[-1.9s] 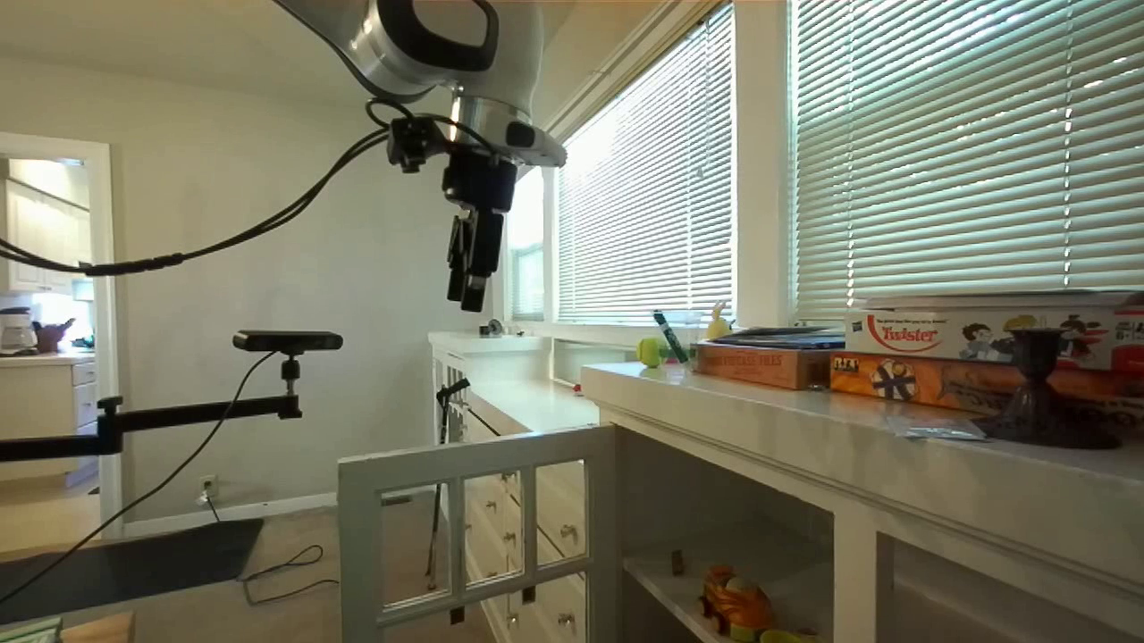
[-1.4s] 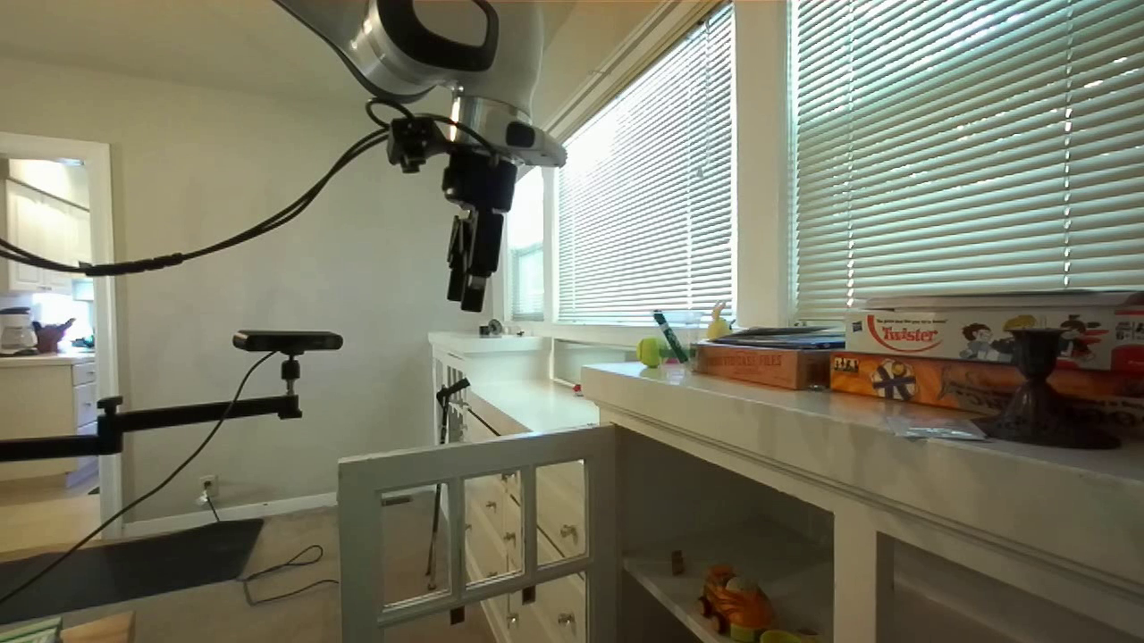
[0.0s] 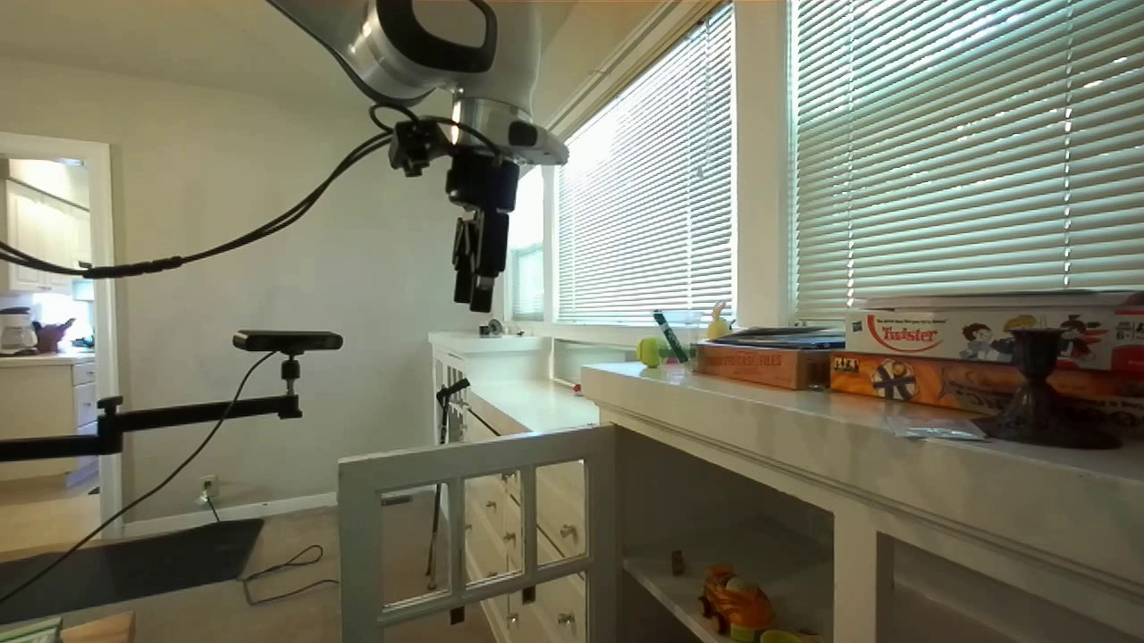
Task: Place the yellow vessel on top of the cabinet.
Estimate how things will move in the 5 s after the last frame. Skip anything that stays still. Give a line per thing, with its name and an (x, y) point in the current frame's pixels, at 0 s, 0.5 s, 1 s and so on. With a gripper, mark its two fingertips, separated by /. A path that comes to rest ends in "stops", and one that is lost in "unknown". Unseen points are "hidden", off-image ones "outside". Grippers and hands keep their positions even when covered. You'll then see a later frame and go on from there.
gripper: (480, 312)/(465, 305) (513, 353)/(493, 343) (552, 408)/(528, 391) (571, 461)/(544, 442) (562, 495)/(537, 472) (571, 519)/(547, 492) (601, 593)/(572, 557) (633, 607)/(596, 580) (634, 609)/(597, 583) (637, 637)/(603, 602) outside/(624, 635)

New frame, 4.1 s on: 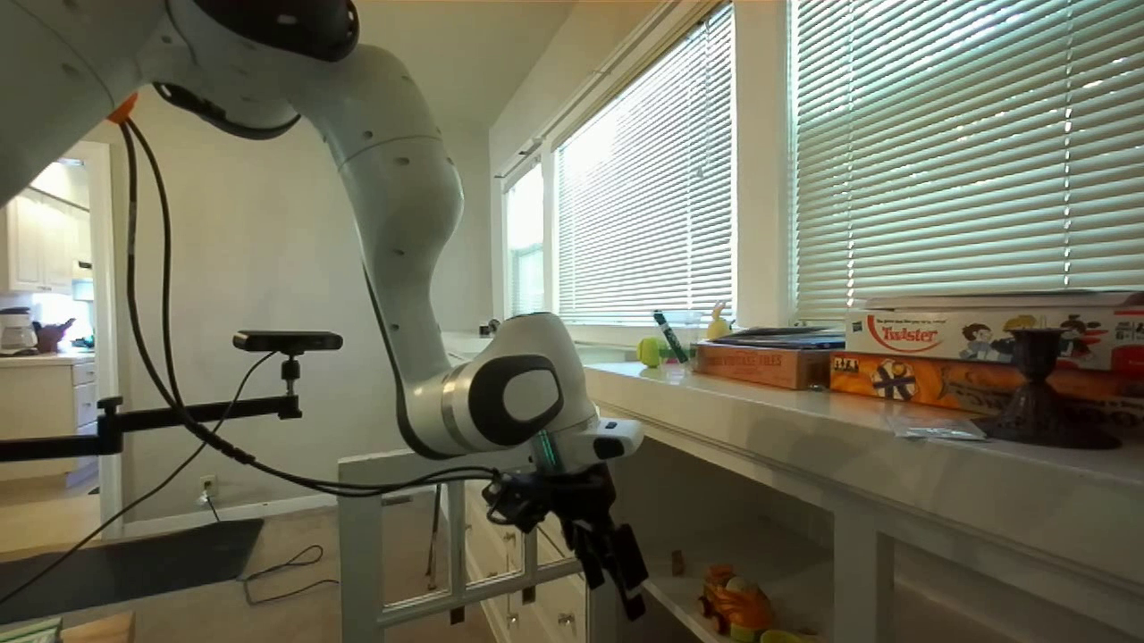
gripper: (634, 612)/(597, 584) outside/(608, 611) outside/(627, 638) outside/(639, 631) outside/(653, 622) outside/(683, 608) outside/(713, 621) outside/(728, 610) (787, 641)/(738, 614) outside/(751, 632) outside/(755, 621)

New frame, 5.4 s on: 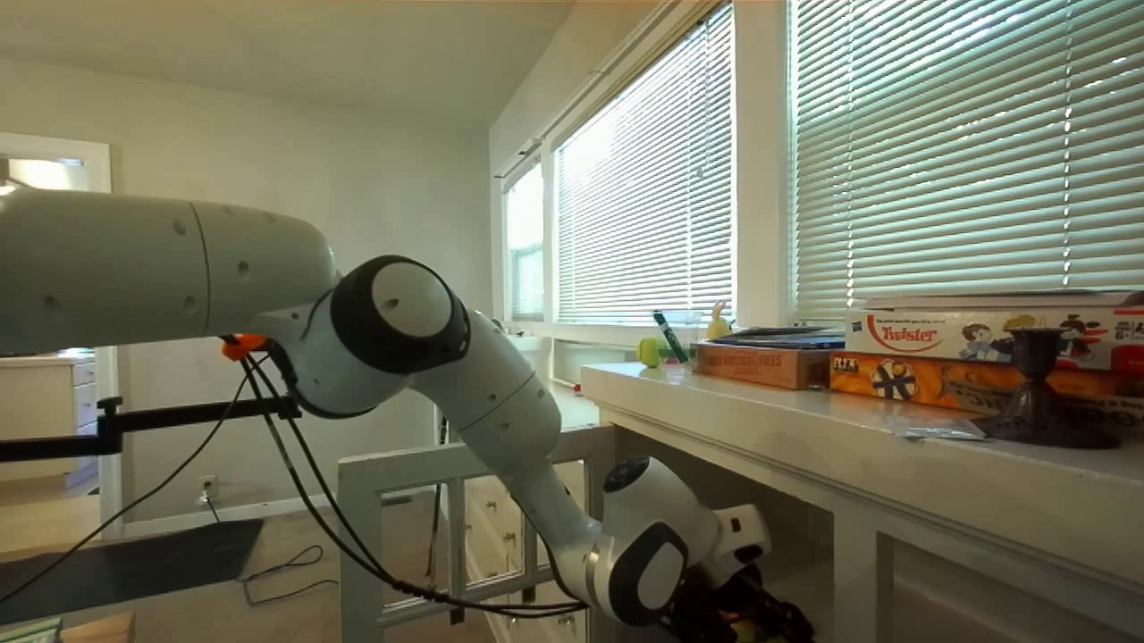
gripper: outside/(771, 629) outside/(768, 638) outside/(763, 637) outside outside outside/(764, 641) outside/(737, 631) outside/(713, 636) outside outside/(794, 638) outside

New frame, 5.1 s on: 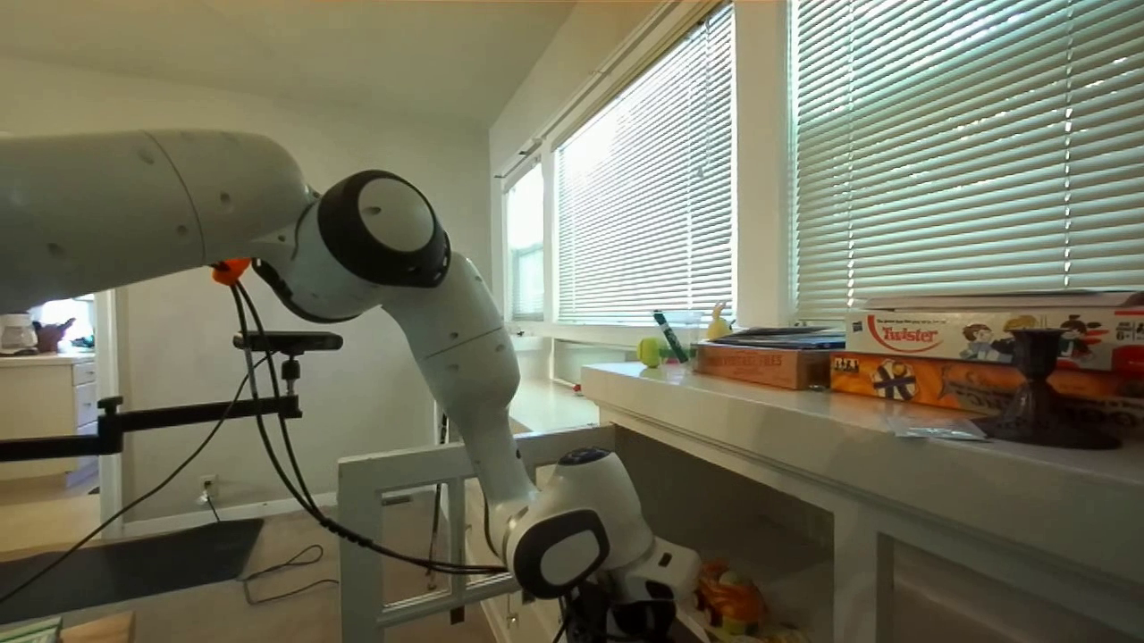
small yellow cup: hidden hidden hidden hidden hidden hidden (651, 595) (643, 595) (634, 565) (653, 506) (683, 438)
gripper: outside outside outside outside outside outside/(612, 621) (650, 596)/(637, 570) (645, 603)/(632, 577) (628, 567)/(613, 546) (663, 516)/(644, 500) (696, 437)/(674, 430)

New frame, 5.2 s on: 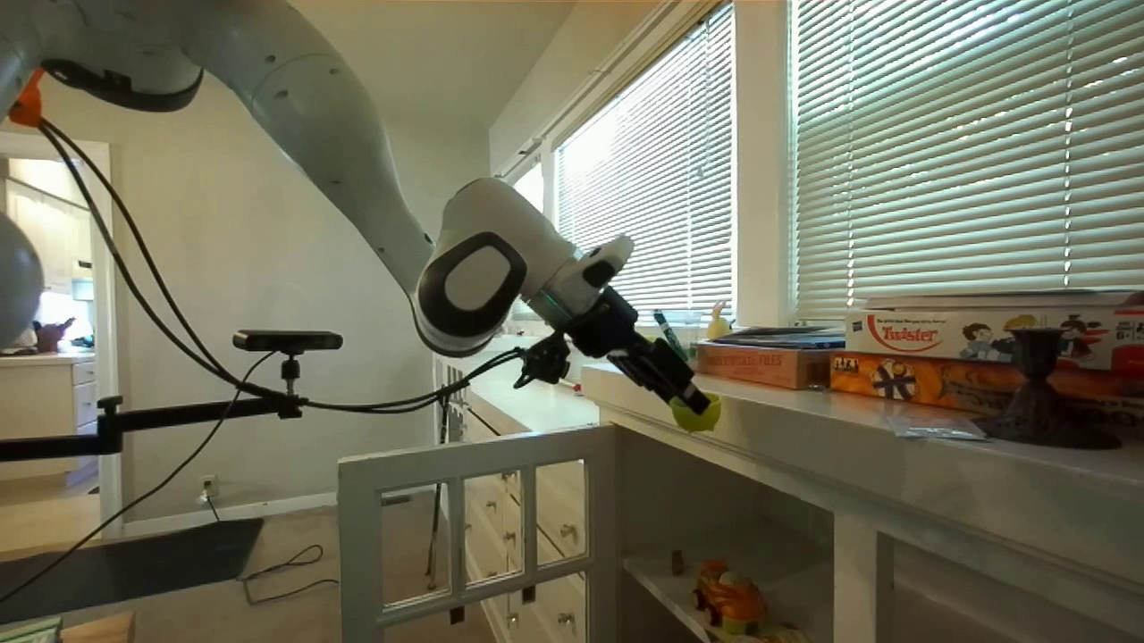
small yellow cup: (695, 411) (705, 386) (714, 361) (726, 340) (743, 335) (755, 340) (776, 359) (793, 372) (801, 376) (808, 380) (811, 383)
gripper: (700, 407)/(678, 403) (708, 342)/(686, 343) (709, 326)/(686, 327) (738, 329)/(714, 330) (758, 325)/(733, 328) (761, 329)/(737, 330) (782, 354)/(756, 352) (809, 363)/(780, 363) (812, 367)/(782, 367) (822, 370)/(791, 371) (823, 374)/(793, 376)

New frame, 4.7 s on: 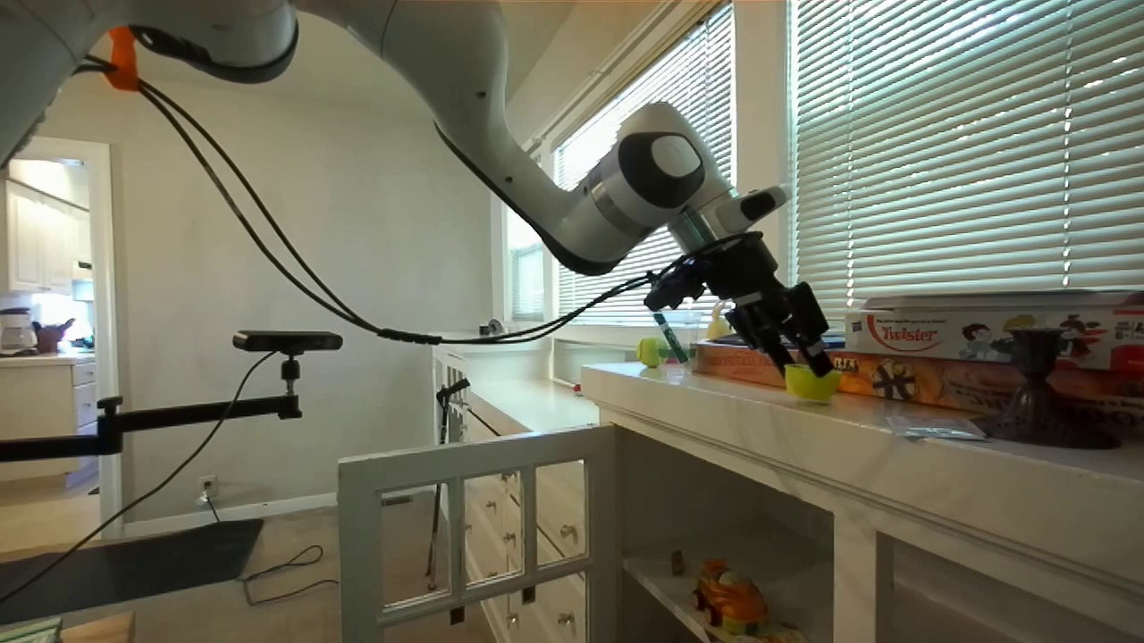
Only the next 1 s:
gripper: (823, 371)/(793, 373) (824, 374)/(793, 376) (831, 291)/(786, 300)

